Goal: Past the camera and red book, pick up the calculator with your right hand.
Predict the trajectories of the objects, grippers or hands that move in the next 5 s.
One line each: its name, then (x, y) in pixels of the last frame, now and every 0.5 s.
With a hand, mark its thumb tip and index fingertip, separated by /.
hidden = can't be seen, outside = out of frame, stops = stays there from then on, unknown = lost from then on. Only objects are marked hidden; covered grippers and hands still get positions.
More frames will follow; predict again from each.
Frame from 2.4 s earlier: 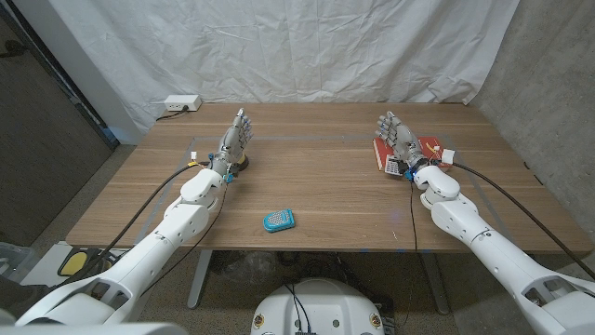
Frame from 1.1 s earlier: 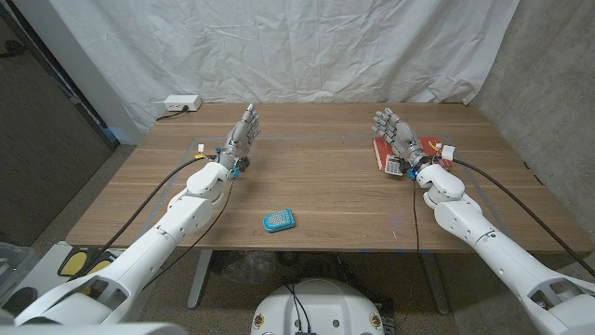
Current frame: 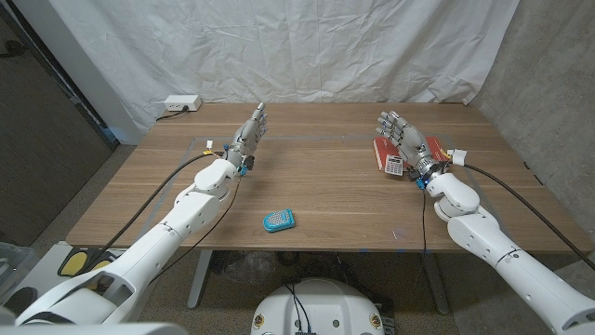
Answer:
right robot hand: (392, 112)/(382, 114) (392, 113)/(381, 114) (389, 116)/(381, 115) (386, 120)/(382, 117) (383, 125)/(382, 120) (382, 129)/(384, 123) (384, 134)/(387, 126) (385, 138)/(390, 129) (385, 141)/(391, 130) (384, 145)/(391, 133) (385, 150)/(391, 136)

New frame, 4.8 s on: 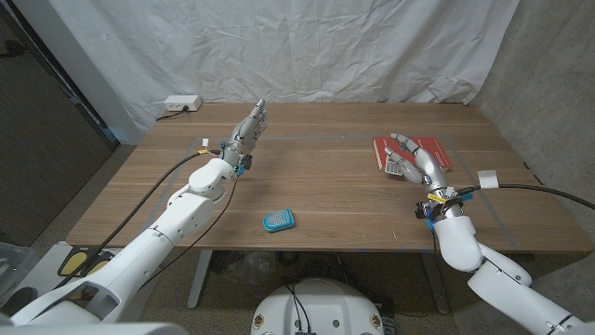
right robot hand: (385, 148)/(391, 135) (385, 153)/(390, 137) (383, 157)/(390, 140) (384, 161)/(390, 141) (385, 165)/(391, 143) (386, 168)/(390, 146) (386, 171)/(389, 149) (385, 174)/(389, 154) (385, 175)/(393, 157) stops

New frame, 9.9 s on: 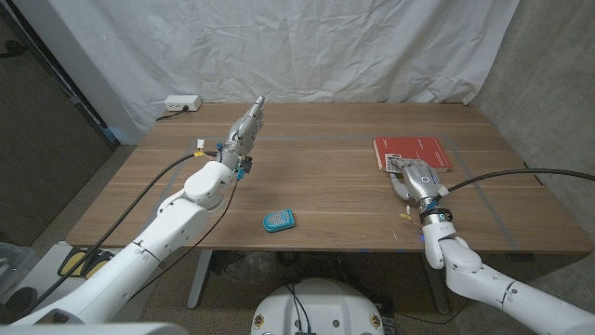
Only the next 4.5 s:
small white calculator: (394, 163) (395, 163) (397, 162) (398, 161) (398, 159) (398, 157) (399, 154) (400, 151) (402, 147) (403, 145)
right robot hand: (390, 172)/(393, 161) (391, 170)/(393, 160) (392, 166)/(394, 158) (392, 163)/(392, 156) (391, 160)/(392, 156) (392, 158)/(394, 153) (392, 154)/(396, 150) (393, 151)/(397, 146) (394, 147)/(399, 143) (394, 144)/(400, 140)

